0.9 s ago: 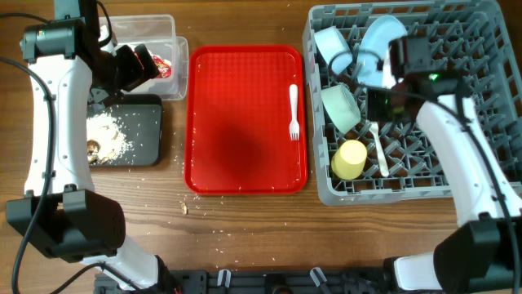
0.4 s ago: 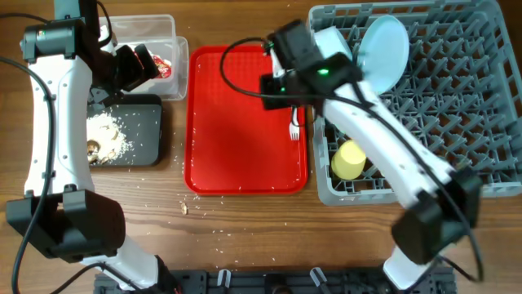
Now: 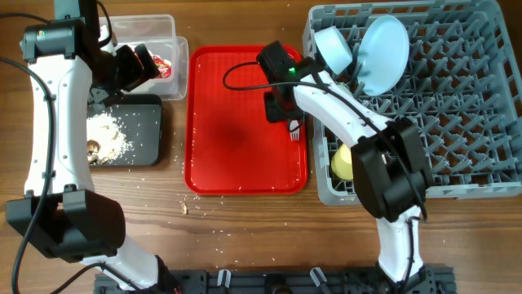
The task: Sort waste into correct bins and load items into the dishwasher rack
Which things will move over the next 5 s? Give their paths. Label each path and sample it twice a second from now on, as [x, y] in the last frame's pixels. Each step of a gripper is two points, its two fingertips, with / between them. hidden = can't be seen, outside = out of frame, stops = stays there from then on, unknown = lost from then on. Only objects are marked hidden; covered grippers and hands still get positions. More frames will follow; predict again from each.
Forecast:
white plastic fork: [294, 113] [291, 112] [285, 112] [390, 105] [369, 137] stops
robot's left gripper: [121, 98]/[158, 76] [121, 98]/[158, 76] [121, 98]/[158, 76] [121, 98]/[158, 76] [121, 98]/[158, 76] [121, 98]/[158, 76] [121, 98]/[158, 76] [121, 98]/[158, 76] [121, 98]/[158, 76] [121, 98]/[158, 76] [131, 47]/[176, 41]
robot's right gripper: [277, 114]/[292, 112] [289, 115]/[296, 114] [286, 108]/[288, 108] [396, 103]/[399, 103] [367, 125]/[391, 124] [376, 98]/[424, 98] [384, 75]/[433, 77] [363, 148]/[407, 140] [354, 156]/[395, 146] stops

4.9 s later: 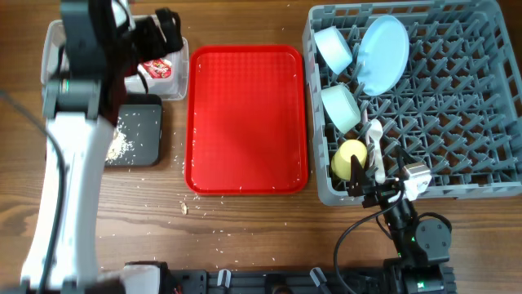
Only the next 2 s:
robot's left gripper: [133, 31]/[177, 21] [146, 132]/[188, 136] [150, 154]/[190, 158] stops

